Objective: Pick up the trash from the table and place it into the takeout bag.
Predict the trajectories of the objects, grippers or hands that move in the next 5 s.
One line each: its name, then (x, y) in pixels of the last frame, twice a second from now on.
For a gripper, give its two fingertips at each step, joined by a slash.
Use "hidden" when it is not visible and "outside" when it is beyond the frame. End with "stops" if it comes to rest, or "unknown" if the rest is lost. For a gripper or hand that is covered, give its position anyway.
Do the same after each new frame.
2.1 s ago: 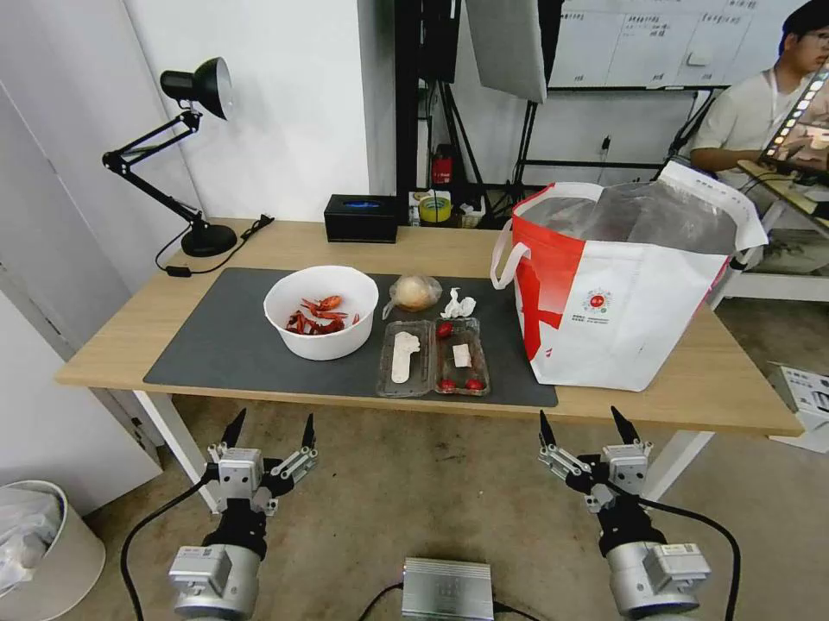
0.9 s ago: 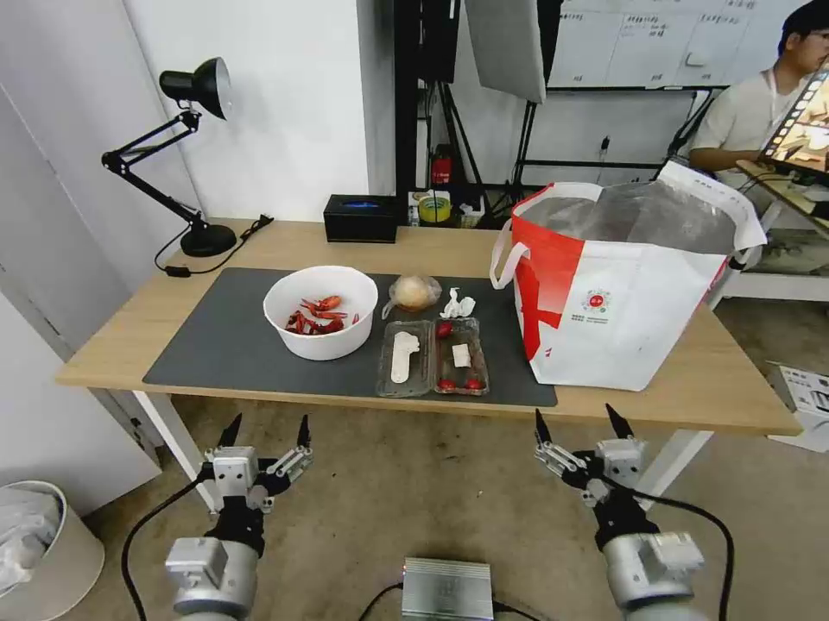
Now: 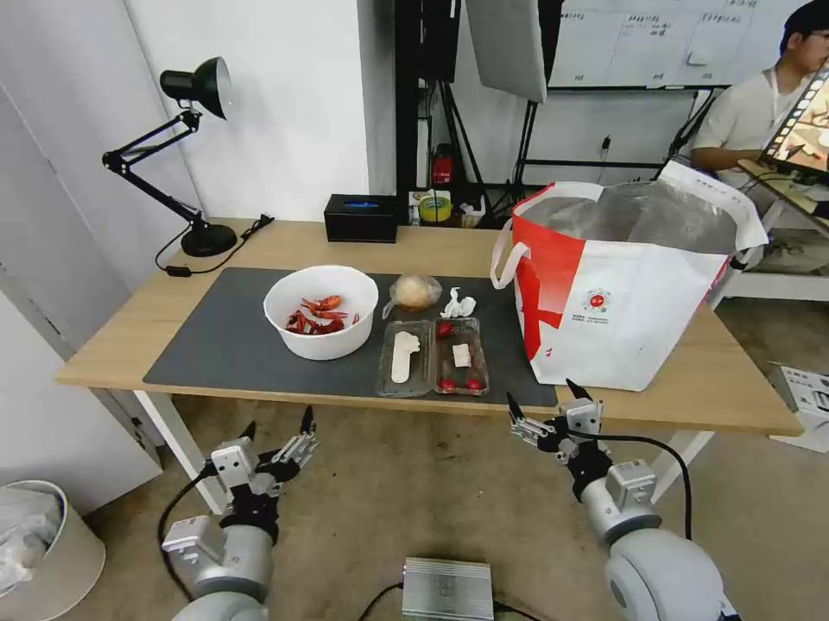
robot's left gripper: (256, 426)/(313, 407) (338, 438)/(372, 400) (388, 419)/(415, 379) (418, 415)/(447, 378) (405, 404)/(433, 368) (398, 401)/(433, 372) (409, 400)/(446, 374) (419, 402)/(456, 375) (414, 398)/(450, 369) (406, 377)/(439, 345) (412, 365)/(448, 335)
robot's right gripper: (569, 383)/(510, 396) (573, 374)/(513, 390) (585, 379)/(523, 394) (591, 390)/(529, 404) (586, 393)/(526, 407) (585, 392)/(525, 406) (586, 395)/(526, 409) (587, 397)/(527, 410) stops

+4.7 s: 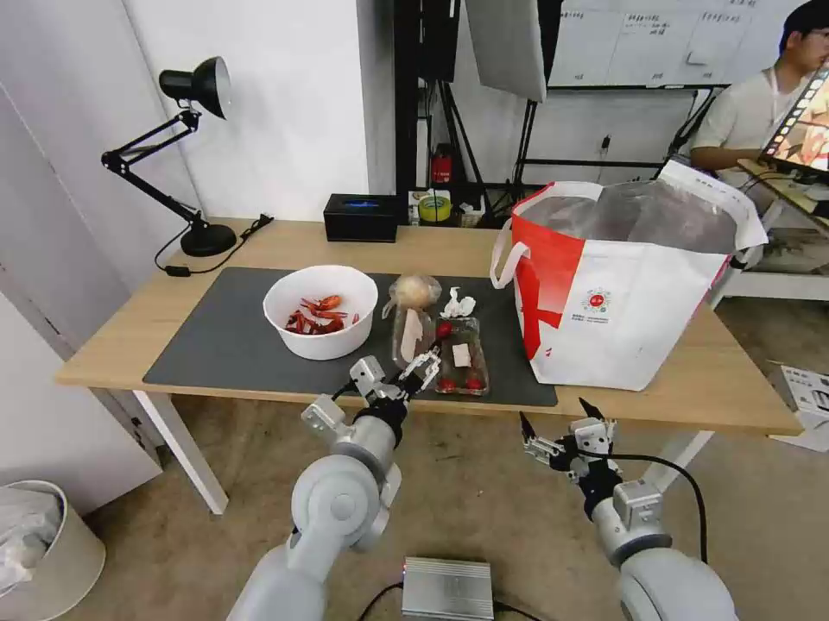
clear plastic clamshell container: (440, 352) (450, 350) (458, 349) stops
robot's left gripper: (406, 370)/(440, 339) (418, 363)/(455, 334) (448, 365)/(489, 341) (452, 340)/(501, 327) (439, 324)/(475, 345) (444, 348)/(453, 355) (459, 359)/(459, 359) (461, 368)/(461, 368) (467, 368)/(467, 368) (463, 365)/(463, 365) (460, 363)/(460, 363)
robot's right gripper: (582, 402)/(522, 415) (585, 402)/(525, 415) (593, 401)/(532, 415) (605, 403)/(542, 415) (605, 398)/(542, 409) (602, 391)/(541, 399) (604, 390)/(545, 395) (583, 386)/(533, 380) (561, 368)/(530, 346) (533, 361)/(509, 334) (497, 352)/(470, 327)

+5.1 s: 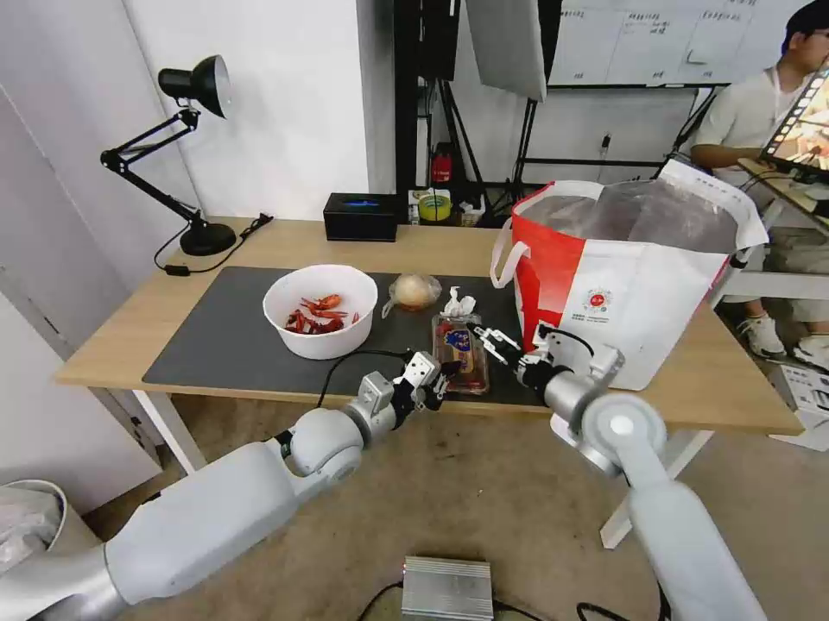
clear plastic clamshell container: (460, 354) (459, 353) (459, 353) (457, 353) (455, 352) (451, 353) (454, 347) (463, 308) (539, 203) (618, 157) hidden
robot's left gripper: (460, 363)/(460, 364) (457, 365)/(457, 365) (457, 366)/(457, 366) (457, 366)/(457, 366) (460, 366)/(460, 366) (459, 363)/(459, 363) (426, 351)/(426, 351) (368, 367)/(369, 367) (328, 373)/(357, 387) (308, 376)/(361, 401) (311, 378)/(364, 404)
robot's right gripper: (492, 351)/(464, 326) (480, 351)/(451, 327) (469, 354)/(437, 331) (468, 354)/(435, 333) (465, 353)/(447, 342) (458, 350)/(458, 350) (460, 349)/(459, 348) (469, 293)/(468, 292) (539, 187)/(539, 186) (644, 138)/(644, 137) (643, 184)/(642, 183)

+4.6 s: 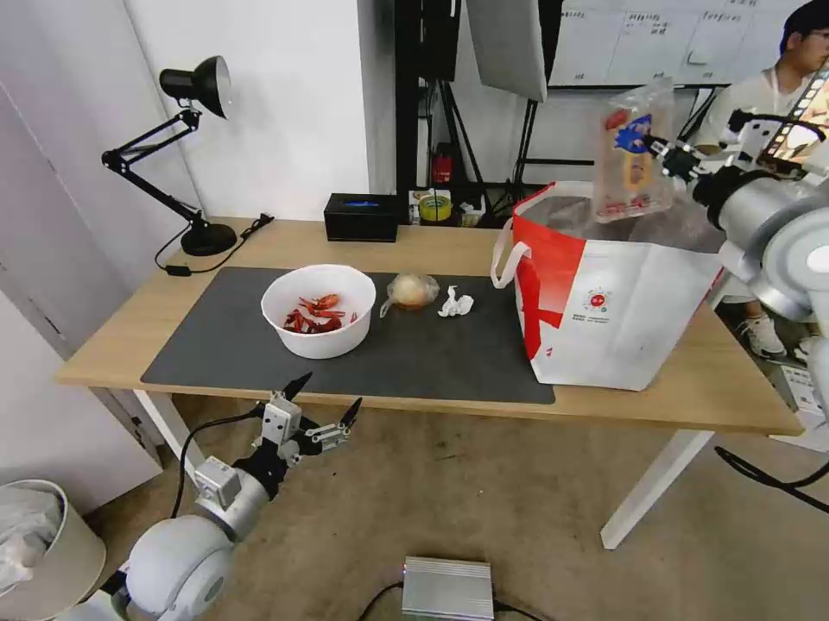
robot's left gripper: (309, 376)/(361, 401) (309, 378)/(362, 404) (308, 378)/(361, 403) (303, 375)/(357, 400) (298, 375)/(351, 400) (299, 380)/(351, 407) (299, 387)/(350, 414) (300, 390)/(351, 417) (296, 393)/(347, 419) (293, 392)/(344, 417) (287, 391)/(338, 416)
robot's right gripper: (653, 141)/(652, 141) (638, 189)/(638, 189) (630, 201)/(614, 194) (616, 171)/(578, 150) (543, 269)/(494, 281) (538, 354)/(488, 370) (537, 367)/(488, 380) (504, 344)/(455, 355) (475, 325)/(426, 331) (470, 296)/(423, 301) (477, 297)/(432, 300)

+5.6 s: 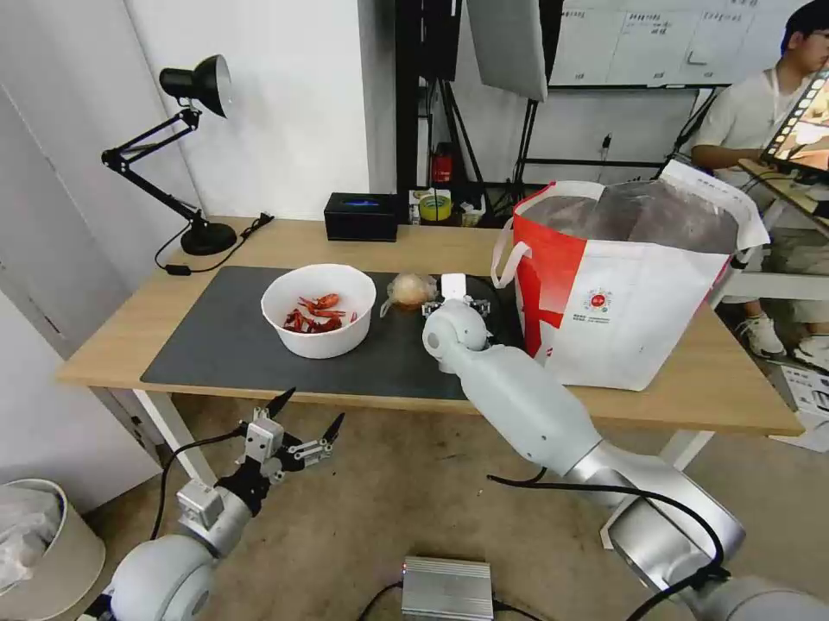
crumpled white tissue: hidden hidden hidden hidden (437, 278) (497, 233) (572, 176) (591, 181) hidden hidden hidden
robot's left gripper: (292, 391)/(343, 416) (292, 390)/(343, 416) (292, 390)/(343, 416) (292, 390)/(344, 415) (289, 389)/(341, 414) (271, 384)/(326, 407) (275, 379)/(330, 402) (276, 378)/(331, 401) (276, 378)/(332, 401) (277, 376)/(332, 400) (284, 375)/(338, 399)
robot's right gripper: (480, 303)/(436, 304) (481, 302)/(437, 302) (477, 304)/(447, 303) (463, 306)/(457, 306) (440, 293)/(440, 293) (465, 186)/(465, 186) (581, 173)/(581, 173) (594, 196)/(575, 193) (610, 209)/(559, 201) (560, 185)/(503, 177) (518, 238)/(465, 258)

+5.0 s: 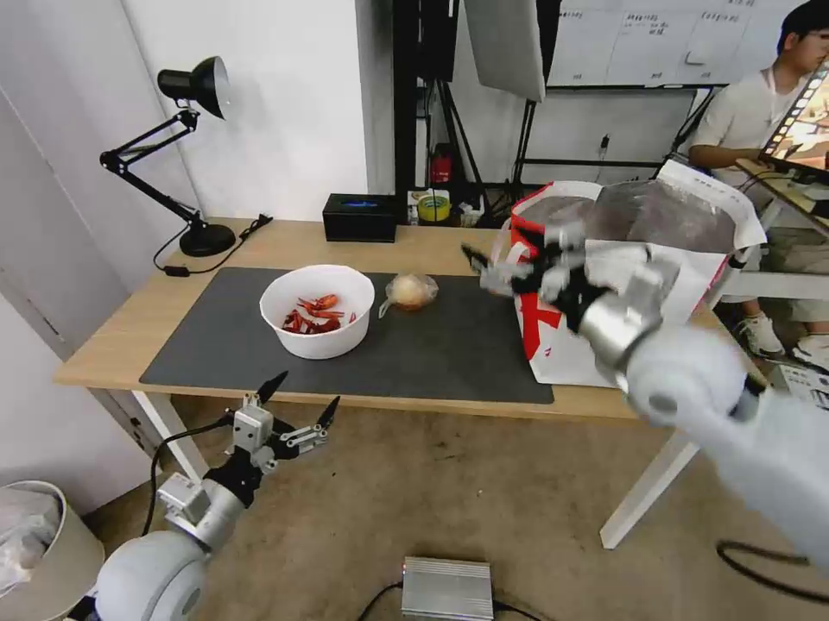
robot's right gripper: (518, 238)/(465, 258) (531, 341)/(479, 358) (542, 381)/(491, 397) (542, 384)/(491, 399) (512, 313)/(462, 326) (461, 258)/(414, 264) (443, 253)/(398, 255) (434, 267)/(391, 272) (430, 281)/(391, 286) (422, 287)/(406, 289) (421, 273)/(421, 273)

